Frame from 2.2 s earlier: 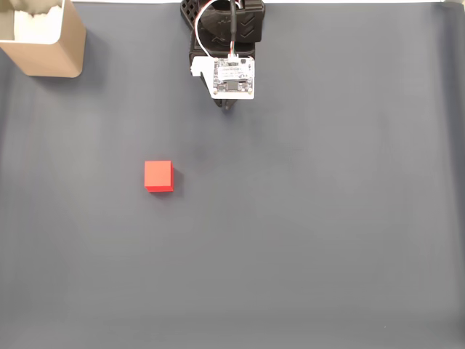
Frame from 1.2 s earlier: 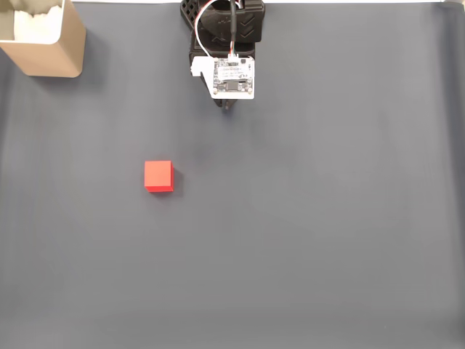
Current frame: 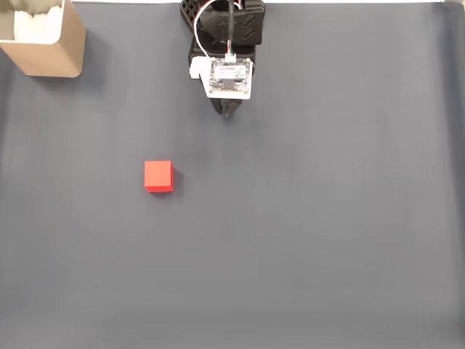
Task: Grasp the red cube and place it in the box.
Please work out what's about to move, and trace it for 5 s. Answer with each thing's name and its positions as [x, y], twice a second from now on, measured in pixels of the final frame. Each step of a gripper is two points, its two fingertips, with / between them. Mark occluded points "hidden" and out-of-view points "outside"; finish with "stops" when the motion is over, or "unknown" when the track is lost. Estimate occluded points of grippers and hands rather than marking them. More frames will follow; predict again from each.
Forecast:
gripper: [230, 115]/[230, 115] [235, 122]/[235, 122] [241, 116]/[241, 116] [224, 107]/[224, 107] [176, 108]/[176, 108] [150, 118]/[158, 107] [133, 139]/[147, 116] [124, 147]/[139, 117] [127, 154]/[141, 118] [134, 172]/[146, 132] [147, 183]/[156, 141]

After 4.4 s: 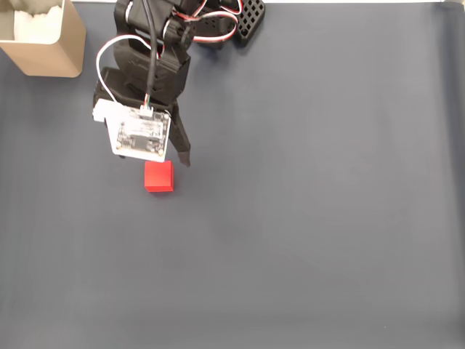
red cube: [159, 176] [159, 176] [159, 176] [159, 176] [159, 176] hidden hidden hidden hidden [149, 150] [117, 119]
gripper: [132, 169]/[144, 130] [145, 182]/[154, 140] [148, 185]/[159, 142] [150, 185]/[162, 141] [149, 188]/[162, 145] [152, 188]/[165, 144] [158, 190]/[172, 146] [158, 191]/[163, 175] [157, 189]/[164, 173] [144, 172]/[157, 157] [98, 135]/[119, 126]

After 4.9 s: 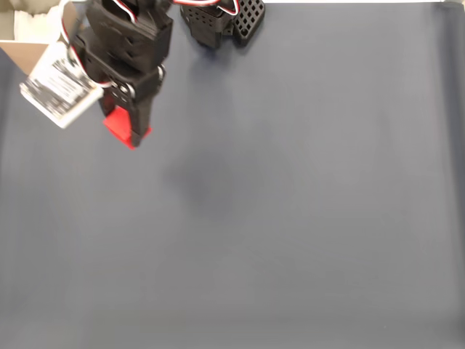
red cube: [127, 126] [75, 93] [28, 65] [6, 38] [2, 21] [4, 12] [6, 3] [21, 15] [40, 33] [44, 37] [44, 37]
gripper: [110, 142]/[129, 131] [43, 108]/[68, 104] outside/[4, 81] outside outside outside outside outside outside/[24, 28] outside/[21, 29] outside

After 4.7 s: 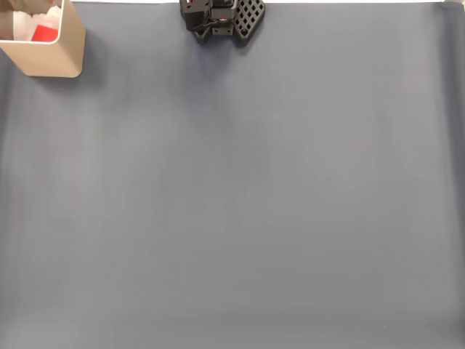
gripper: outside/[21, 29] outside outside [3, 122]/[3, 122] [115, 176]/[116, 176] [211, 189]/[211, 189] [251, 164]/[251, 164] [243, 140]/[243, 140] [241, 132]/[241, 132] [232, 134]/[232, 134] [233, 120]/[233, 120]

